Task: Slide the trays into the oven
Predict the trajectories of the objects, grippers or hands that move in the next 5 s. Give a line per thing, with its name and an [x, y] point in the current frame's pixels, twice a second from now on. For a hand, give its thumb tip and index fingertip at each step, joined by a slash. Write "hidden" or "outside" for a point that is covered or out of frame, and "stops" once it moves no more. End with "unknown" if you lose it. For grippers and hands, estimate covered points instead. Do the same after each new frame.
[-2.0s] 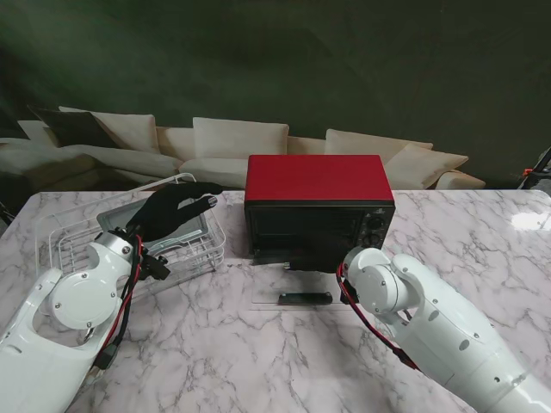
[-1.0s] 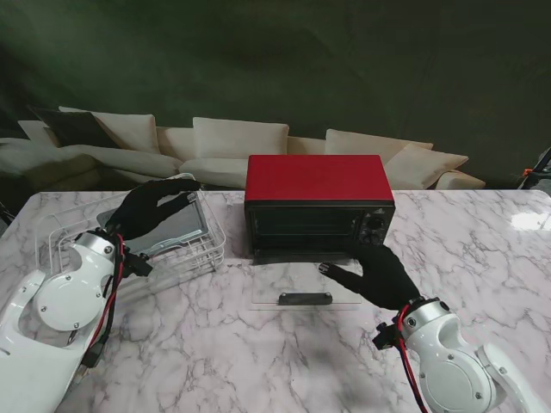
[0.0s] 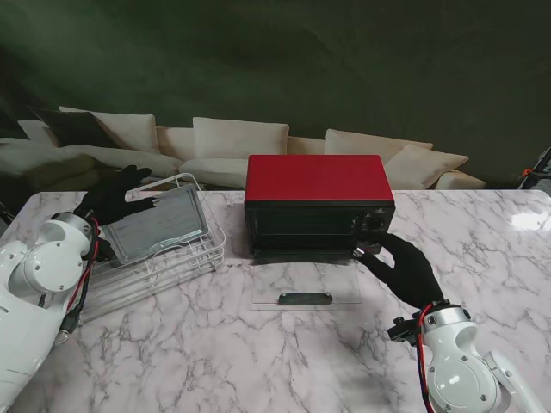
silver baking tray: [153, 224] [153, 224] [153, 224] [154, 227] [154, 232] [152, 228] [147, 221] [138, 210] [163, 213] [231, 227] [263, 234]
left hand: [158, 201]/[151, 171] [151, 206]/[139, 179] [148, 219]/[140, 197] [146, 226]/[141, 207] [145, 231]/[143, 216] [139, 227]/[137, 213] [135, 220]/[132, 203] [119, 211]/[116, 196] [140, 215]/[139, 200] [206, 227]/[206, 209] [239, 231]/[238, 210]
right hand: [356, 252]/[360, 236] [356, 250]/[360, 235] [356, 250]/[360, 235] [357, 250]/[360, 235] [357, 250]/[360, 235] [357, 250]/[360, 235] [358, 250]/[361, 234] [362, 250]/[364, 234] [347, 257]/[362, 217] [331, 252]/[346, 196] [309, 249]/[319, 197]

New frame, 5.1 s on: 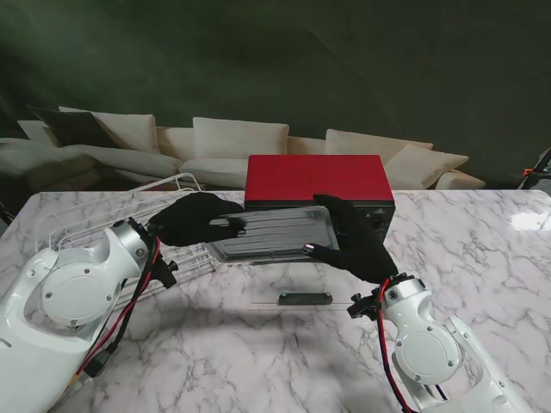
silver baking tray: [269, 235] [271, 234] [272, 237] [272, 243] [273, 249] [279, 250] [292, 256] [305, 262] [298, 261] [296, 267] [298, 263]
left hand: [244, 231]/[244, 211] [248, 230]/[246, 209] [252, 232]/[251, 210] [259, 235]/[259, 211] [269, 232]/[275, 200] [252, 202]/[259, 166] [221, 202]/[226, 174] [188, 201]/[191, 182] [185, 203]/[187, 185] [187, 202]/[190, 186] [189, 203]/[192, 187]
right hand: [305, 249]/[314, 197] [294, 255]/[307, 217] [296, 251]/[302, 228] [299, 253]/[307, 242] [299, 260]/[307, 250] [305, 261]/[313, 253] [315, 266]/[322, 259] [327, 272]/[331, 266] [318, 269]/[323, 267] stops

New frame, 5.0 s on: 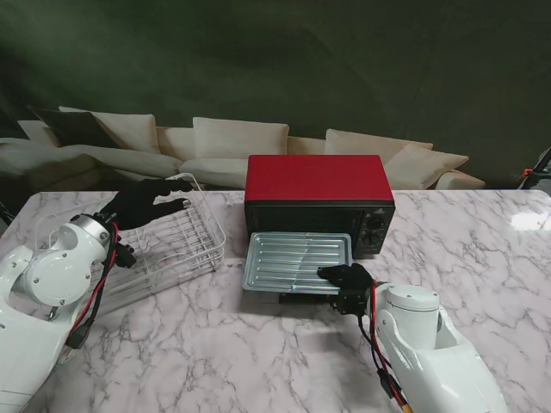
silver baking tray: [298, 263] [301, 262] [302, 259] [302, 253] [301, 252] [301, 251] [302, 249] [303, 247] [304, 244] [304, 241] [304, 237]
right hand: [319, 272]/[323, 270] [322, 269]/[326, 268] [323, 266]/[327, 266] [323, 260]/[326, 261] [322, 259]/[325, 260] [321, 258]/[325, 259] [322, 256]/[325, 258] [323, 254]/[326, 255] [324, 250]/[326, 252] [324, 245]/[326, 248] [324, 240]/[326, 243]

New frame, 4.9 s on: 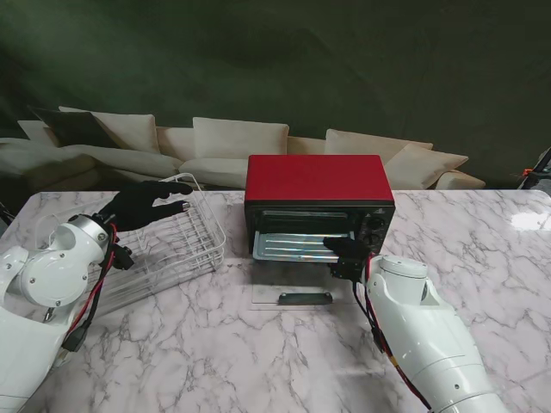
right hand: [324, 241]/[326, 244] [325, 237]/[326, 243] [325, 235]/[325, 242] [327, 232]/[323, 241] [332, 228]/[325, 241] [333, 227]/[325, 243] [339, 233]/[328, 247] [348, 235]/[334, 250] [364, 240]/[350, 256] [388, 241]/[372, 258] [407, 227]/[387, 232]

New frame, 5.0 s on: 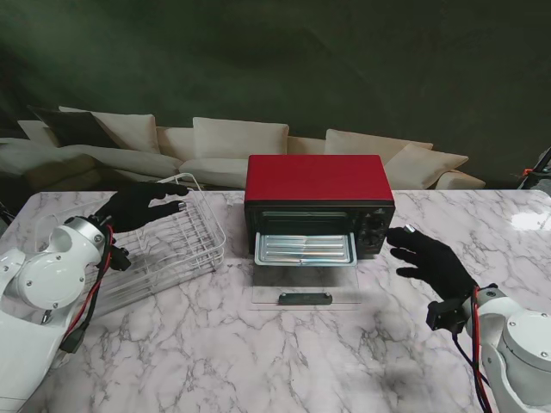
silver baking tray: [305, 240] [305, 240] [305, 240] [305, 240] [305, 239] [304, 232] [303, 218] [303, 213] stops
right hand: [407, 227]/[387, 232] [333, 256]/[333, 234] [282, 293]/[285, 271] [281, 299]/[288, 283] [281, 294]/[291, 275] [282, 282]/[289, 264] [282, 262]/[289, 243] [282, 251]/[289, 232] [283, 247]/[290, 229] [281, 257]/[288, 237] [323, 281]/[328, 256]

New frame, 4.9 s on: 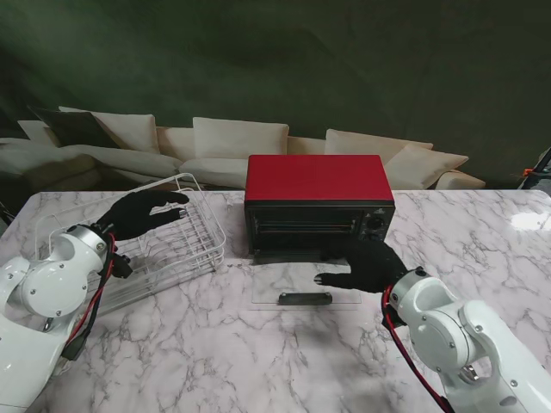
glass oven door with black handle: [306, 281] [306, 281] [306, 281] [305, 280] [305, 279] [305, 277] [305, 268] [304, 258] [304, 248] [304, 239] [304, 233]
right hand: [316, 279]/[322, 256] [362, 293]/[359, 258] [377, 299]/[380, 273] [372, 298]/[378, 275] [366, 296]/[374, 276] [360, 294]/[370, 278] [354, 281]/[363, 274] [345, 264]/[351, 259] [337, 250]/[343, 244] [335, 240]/[342, 232] [336, 232]/[347, 223]

